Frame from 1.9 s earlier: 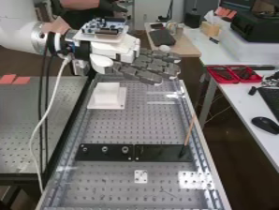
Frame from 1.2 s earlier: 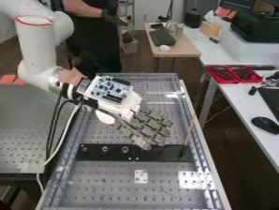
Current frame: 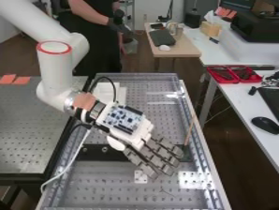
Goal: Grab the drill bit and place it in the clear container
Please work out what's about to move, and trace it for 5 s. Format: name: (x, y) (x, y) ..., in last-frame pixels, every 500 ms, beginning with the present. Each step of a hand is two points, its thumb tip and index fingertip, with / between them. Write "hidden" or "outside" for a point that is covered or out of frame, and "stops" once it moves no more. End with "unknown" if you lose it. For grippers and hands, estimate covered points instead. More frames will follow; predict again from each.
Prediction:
white and grey robot hand: (156, 140)/(182, 156) (159, 140)/(175, 148) (163, 140)/(171, 143) (166, 140)/(173, 140) (165, 140)/(171, 139) (165, 140)/(171, 140) (166, 141)/(172, 140) (167, 141)/(174, 141) (167, 142)/(174, 142) stops
black-gloved human hand: (128, 29)/(134, 35) (130, 30)/(135, 34) (131, 31)/(137, 34) (132, 31)/(137, 35) (132, 32)/(137, 35) (132, 33)/(137, 36) stops

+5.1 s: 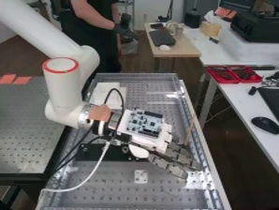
white and grey robot hand: (167, 142)/(174, 143) (167, 142)/(174, 141) (167, 142)/(174, 143) (167, 142)/(174, 141) (167, 141)/(174, 141) (167, 142)/(174, 142) (166, 142)/(173, 143) (166, 142)/(173, 143) (166, 142)/(173, 142) (167, 143)/(174, 143) (169, 136)/(176, 137)
black-gloved human hand: (133, 34)/(139, 38) (133, 34)/(138, 38) (133, 34)/(138, 38) (133, 34)/(138, 38) (133, 34)/(138, 38) (133, 34)/(138, 38) (133, 34)/(138, 38) (133, 34)/(138, 38) (133, 34)/(138, 38) (133, 34)/(138, 37) (133, 29)/(138, 31)

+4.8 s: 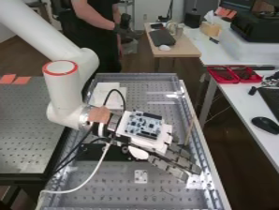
white and grey robot hand: (167, 143)/(174, 144) (172, 126)/(179, 127) (171, 79)/(178, 79) (168, 40)/(175, 41) (168, 42)/(175, 42) (170, 56)/(176, 56) (171, 69)/(177, 69) (172, 77)/(178, 77) (169, 77)/(178, 78) (166, 72)/(177, 74) (155, 56)/(174, 63)
black-gloved human hand: (133, 34)/(139, 37) (133, 21)/(138, 23) (131, 5)/(137, 7) (130, 0)/(136, 1) (131, 5)/(137, 7) (132, 11)/(138, 13) (134, 16)/(140, 18) (135, 19)/(141, 21) (134, 18)/(140, 21) (130, 13)/(137, 16) outside

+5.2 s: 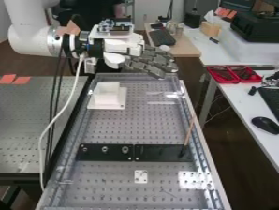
white and grey robot hand: (149, 48)/(173, 57) (139, 30)/(168, 36) (132, 15)/(165, 18) (126, 5)/(162, 8) (124, 1)/(160, 3) (126, 1)/(162, 3) stops

